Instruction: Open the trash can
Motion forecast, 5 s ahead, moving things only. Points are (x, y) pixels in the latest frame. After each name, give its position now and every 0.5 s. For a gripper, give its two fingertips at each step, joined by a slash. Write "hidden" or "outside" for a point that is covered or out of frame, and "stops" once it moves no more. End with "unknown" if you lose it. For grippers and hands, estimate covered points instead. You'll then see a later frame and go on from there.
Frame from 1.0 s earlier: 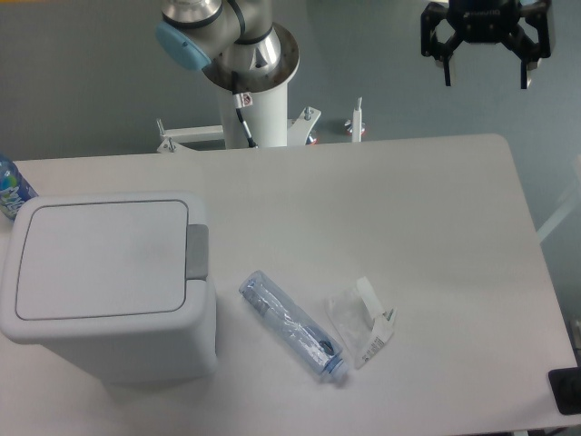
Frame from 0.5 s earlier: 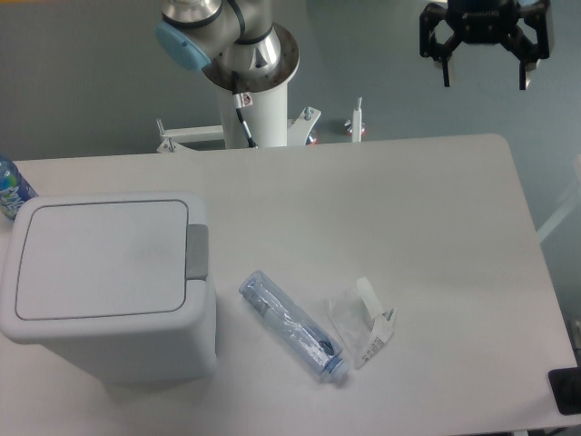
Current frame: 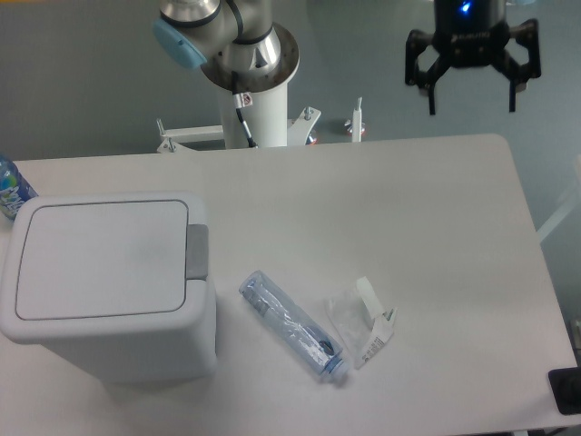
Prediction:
white trash can lid: (103, 259) (103, 259) (103, 259) (103, 259) (103, 259) (103, 259) (103, 259) (103, 259) (103, 259) (23, 231) (16, 237)
gripper: (510, 106)/(437, 109) (450, 157)/(378, 166) (367, 208)/(300, 214) (312, 241)/(245, 242) (288, 251)/(221, 250) (278, 254)/(211, 253) (274, 257)/(207, 255) (275, 258)/(208, 257) (275, 259)/(209, 257) (273, 259)/(207, 257) (337, 247)/(259, 249)

